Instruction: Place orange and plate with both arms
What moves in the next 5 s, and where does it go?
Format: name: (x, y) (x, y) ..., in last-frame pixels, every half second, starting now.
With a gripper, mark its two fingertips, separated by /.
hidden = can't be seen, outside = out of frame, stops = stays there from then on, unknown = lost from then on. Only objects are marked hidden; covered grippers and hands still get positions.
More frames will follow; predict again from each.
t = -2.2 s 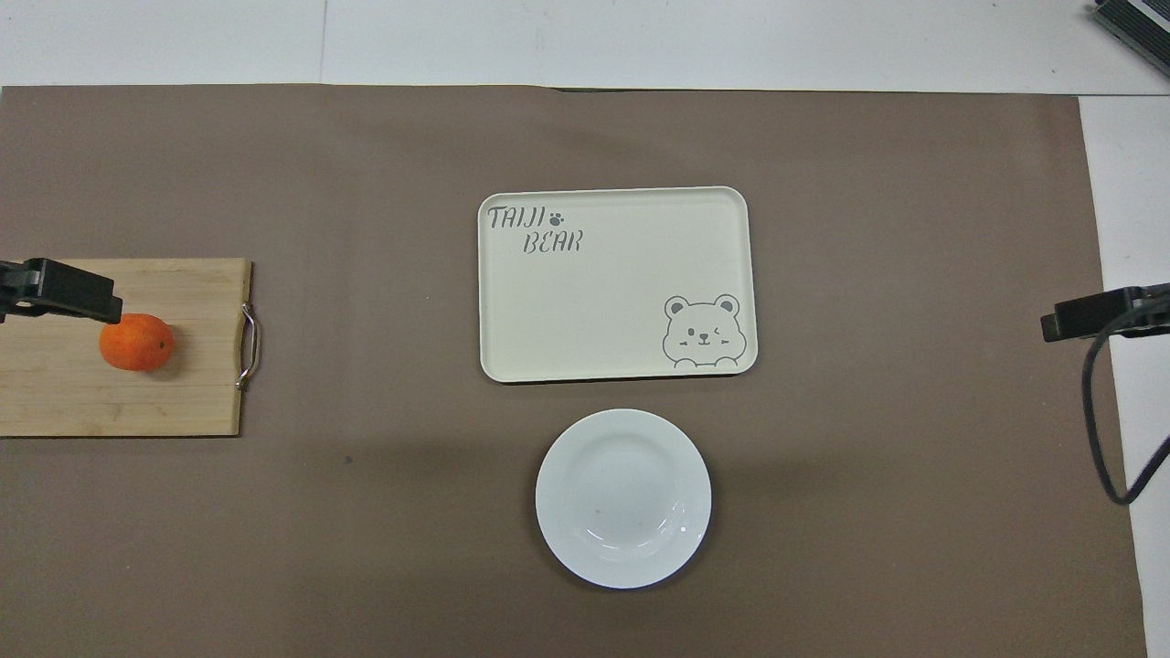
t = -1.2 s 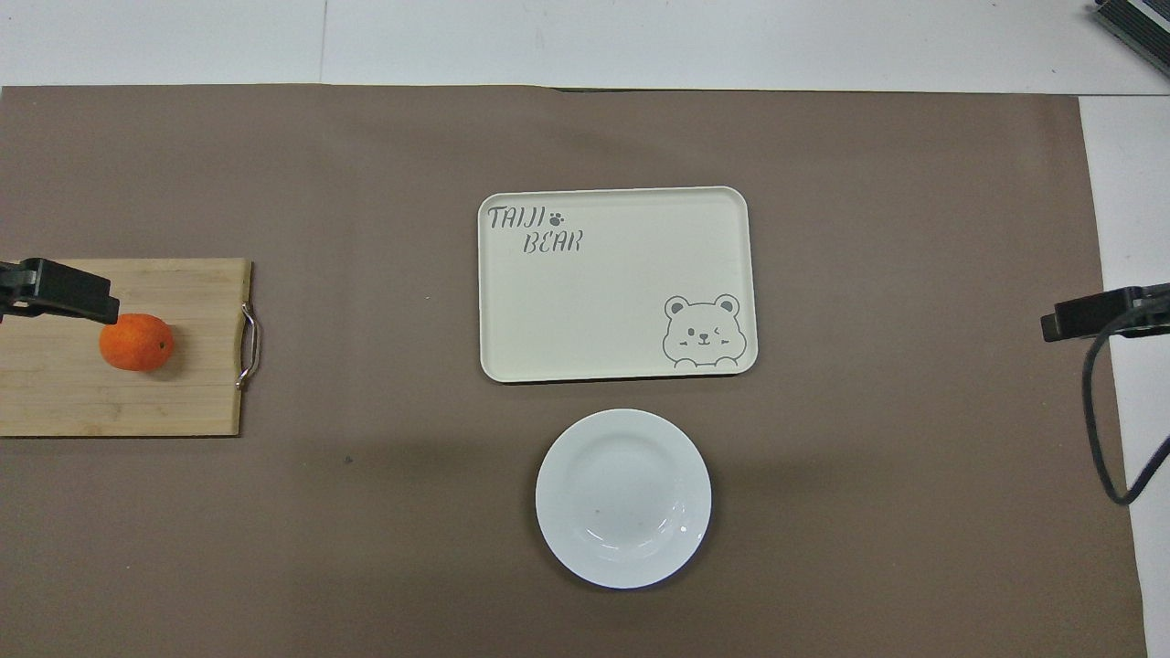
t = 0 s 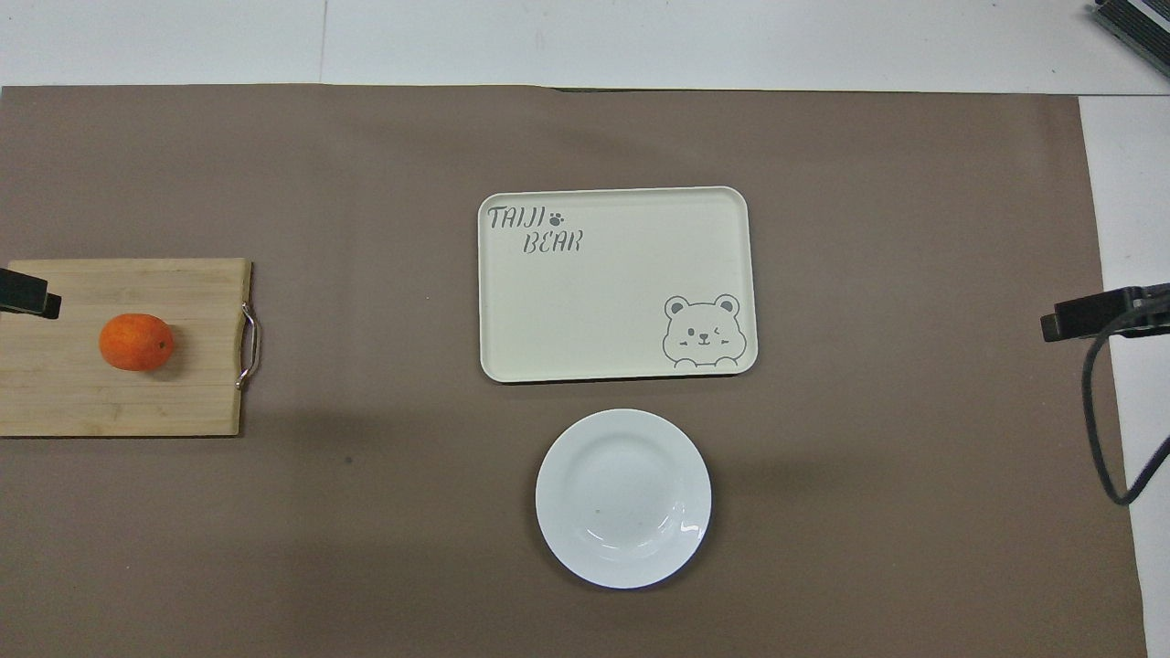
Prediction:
orange: (137, 342) (137, 342) (137, 342) (137, 342) (137, 342) (135, 340) (134, 338) (99, 309) (91, 293) (183, 307) (343, 359)
robot's left gripper: (42, 305)/outside (53, 293)/outside (107, 295)/(27, 289) (132, 312)/(61, 304) (167, 337)/(102, 329) (167, 347)/(113, 341) (164, 345)/(114, 340) (127, 308)/(69, 305) (127, 291)/(58, 291) (219, 311)/(146, 311) (391, 353)/(317, 360)

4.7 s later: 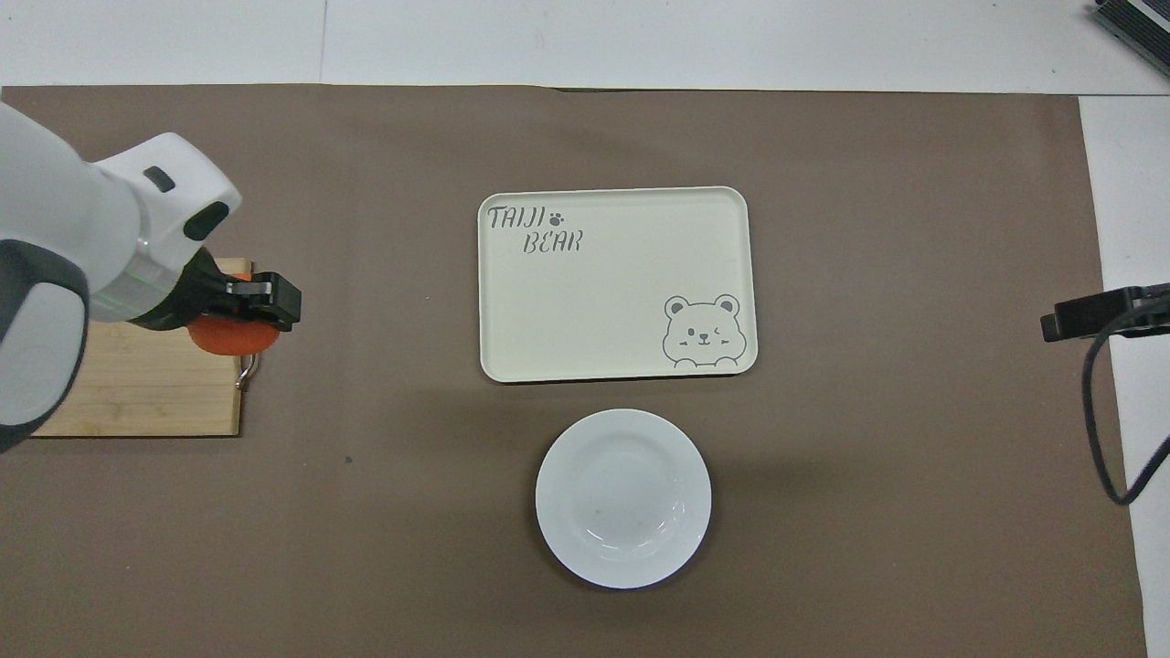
orange: (234, 314) (393, 380) (491, 433) hidden hidden (625, 457) stops
robot's left gripper: (279, 318)/(205, 320) (433, 376)/(361, 383) (526, 426)/(462, 431) (618, 459)/(562, 465) (640, 474)/(588, 478) (639, 455)/(570, 463) (520, 342)/(446, 352) (342, 288)/(263, 291) (215, 278)/(124, 277) (158, 308)/(55, 307) (150, 307)/(45, 305)

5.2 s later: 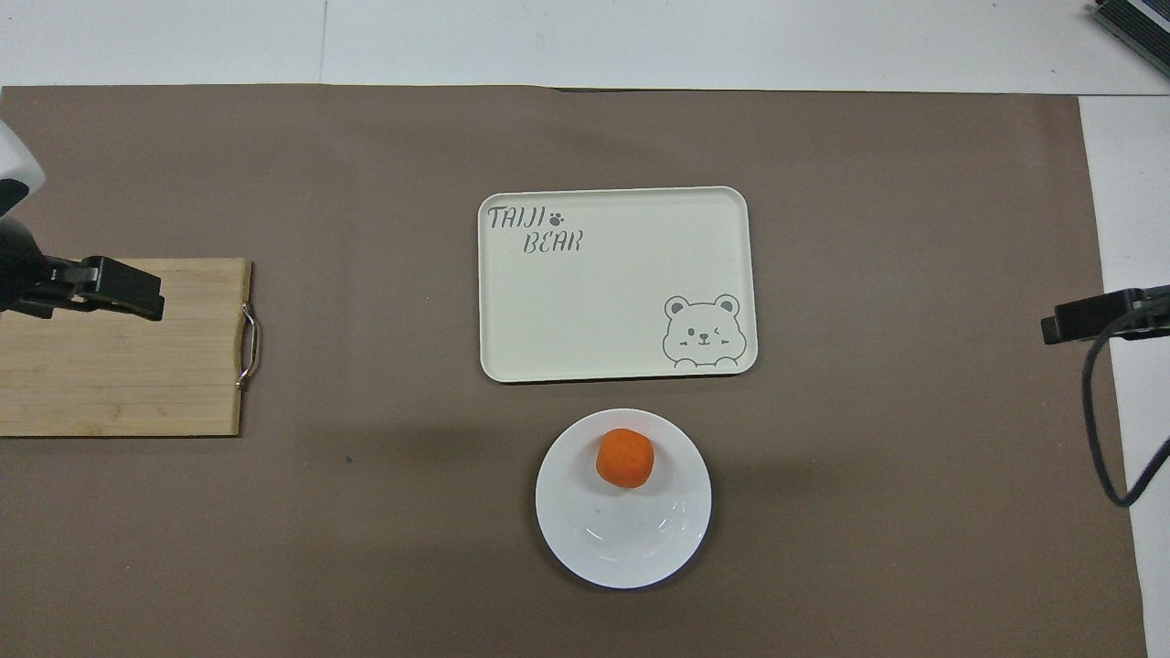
orange: (625, 457) (625, 457) (625, 457) (625, 457) (625, 457) (625, 457) (625, 456) (620, 450) (630, 417) (631, 356) (615, 244)
white plate: (623, 497) (623, 497) (623, 497) (623, 497) (623, 497) (623, 497) (623, 497) (620, 492) (625, 459) (623, 396) (604, 284)
robot's right gripper: (1159, 326)/(1058, 333) (1055, 348)/(975, 351) (846, 364)/(793, 362) (772, 410)/(731, 408) (724, 445)/(688, 445) (708, 474)/(675, 473) (694, 489)/(667, 487) (680, 489)/(678, 489) (690, 456)/(689, 456) (685, 395)/(683, 394) (668, 297)/(666, 295)

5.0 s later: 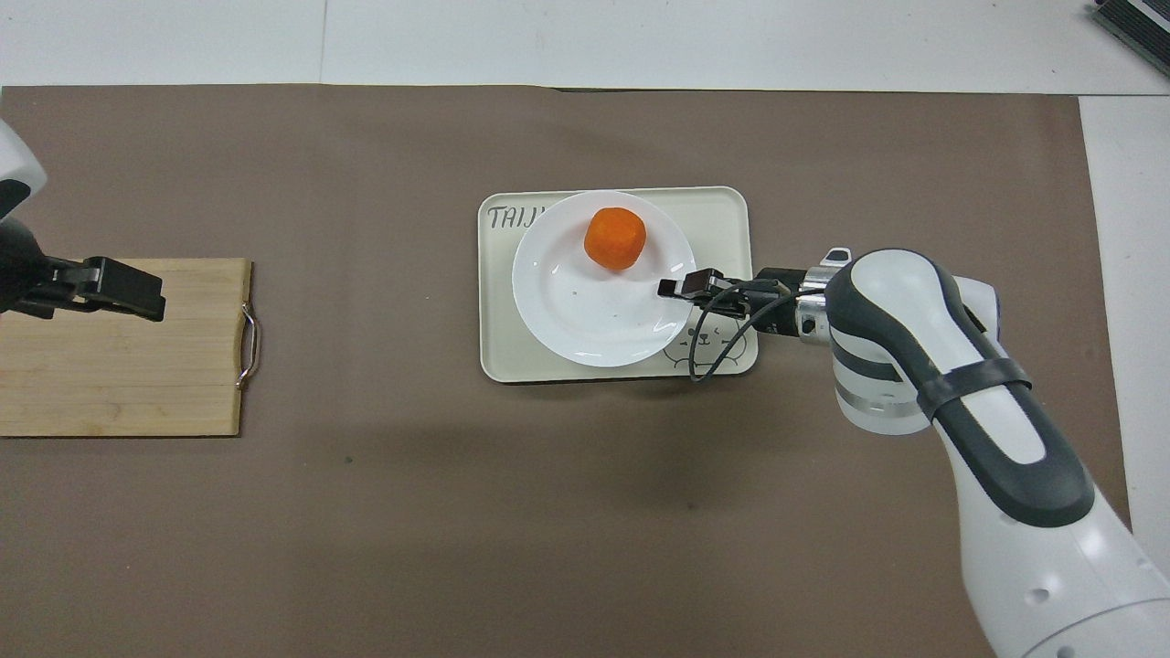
robot's right gripper: (667, 293)/(665, 291) (663, 284)/(661, 283) (668, 293)/(661, 288) (699, 291)/(666, 277) (801, 267)/(754, 262) (913, 303)/(860, 297) (1037, 332)/(970, 331) (1146, 348)/(1058, 347) outside/(1114, 343) outside/(1102, 347) outside/(1096, 347)

